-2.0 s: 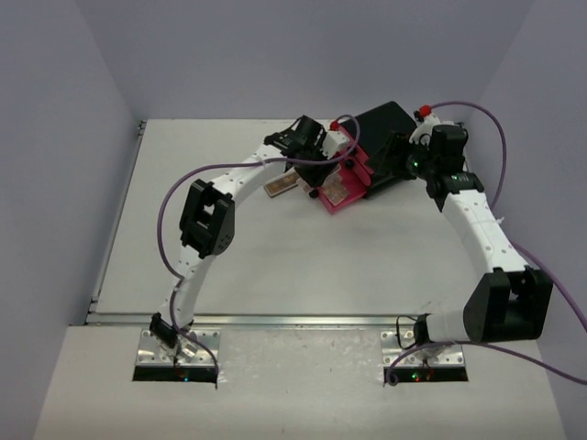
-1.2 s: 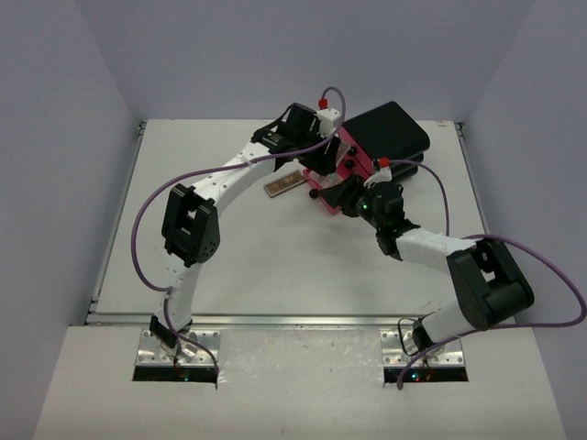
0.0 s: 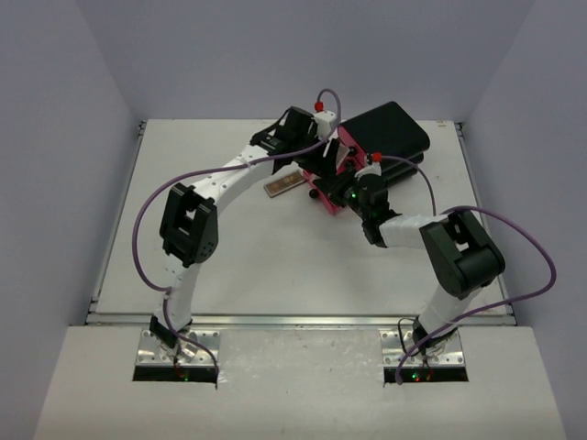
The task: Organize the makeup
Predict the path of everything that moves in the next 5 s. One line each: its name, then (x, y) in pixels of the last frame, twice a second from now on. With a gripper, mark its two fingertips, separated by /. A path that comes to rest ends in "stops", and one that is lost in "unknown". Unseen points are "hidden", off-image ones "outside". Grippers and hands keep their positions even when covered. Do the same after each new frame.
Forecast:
pastel eyeshadow palette: (330, 165) (323, 176) (321, 181) (323, 180) (327, 179) (331, 178) (334, 181) (335, 181) (335, 174) stops
robot's left gripper: (323, 165)/(336, 173) (296, 147)/(318, 163) (279, 151)/(302, 165) (279, 152)/(300, 167) (279, 153)/(300, 168) (279, 153)/(300, 168) (263, 147)/(285, 160) (252, 168)/(269, 188) (264, 181)/(278, 201) (270, 177)/(287, 195) (273, 180)/(291, 199)
robot's right gripper: (316, 181)/(317, 182) (306, 192)/(306, 194) (302, 195)/(302, 197) (310, 187)/(310, 190) (313, 172)/(311, 191) (311, 172)/(310, 192) (308, 176)/(310, 177) (320, 173)/(330, 173) (336, 186)/(346, 187) (339, 187)/(349, 188) (340, 189)/(351, 190)

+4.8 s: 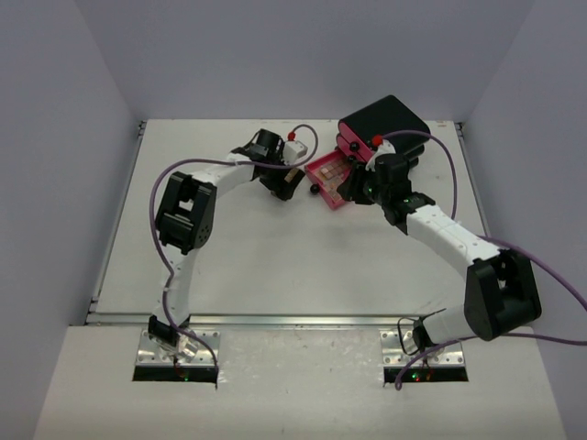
narrow brown eyeshadow palette: (287, 180) (288, 181) (284, 180) (275, 176) (271, 170) (275, 161) (277, 161) (285, 166) (315, 184) (335, 187) (342, 186)
robot's left gripper: (276, 179)/(292, 198) (275, 175)/(293, 193) (283, 172)/(297, 183) (278, 179)/(287, 185) (270, 156)/(281, 161) (272, 152)/(284, 155) (273, 152)/(285, 154) (269, 151)/(293, 156) (266, 140)/(290, 151) (264, 149)/(288, 160) (264, 149)/(288, 160)
robot's right gripper: (339, 188)/(349, 190) (341, 189)/(351, 191) (347, 186)/(357, 188) (343, 188)/(353, 190) (294, 194)/(309, 196) (269, 180)/(282, 185) (269, 175)/(273, 177) (274, 182)/(275, 183) (300, 203)/(300, 205) (321, 195)/(321, 197) (327, 182)/(328, 193)

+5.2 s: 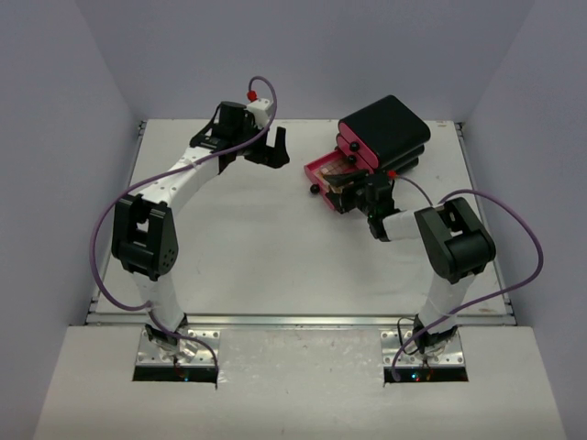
narrow brown eyeshadow palette: (344, 185) (348, 186) (348, 186) (348, 186) (348, 186) (351, 184) (364, 176) hidden hidden hidden hidden
pink drawer with black knob: (338, 179) (338, 179) (338, 179) (338, 179) (338, 179) (344, 176) (356, 169) (366, 165) stops
robot's left gripper: (265, 150)/(288, 161) (266, 153)/(288, 166) (282, 174)/(291, 189) (299, 184)/(310, 201) (312, 189)/(317, 197) (319, 186)/(322, 191) (335, 179)/(338, 183) (347, 169)/(355, 176) (343, 167)/(357, 177) (325, 177)/(344, 192) (236, 156)/(263, 171)
robot's right gripper: (325, 177)/(326, 192) (313, 173)/(321, 184) (364, 89)/(386, 93) (374, 107)/(395, 106) (377, 109)/(397, 109) (374, 109)/(394, 109) (370, 110)/(389, 109) (368, 111)/(387, 110) (368, 110)/(386, 110) (370, 115)/(391, 116) (394, 183)/(427, 191)

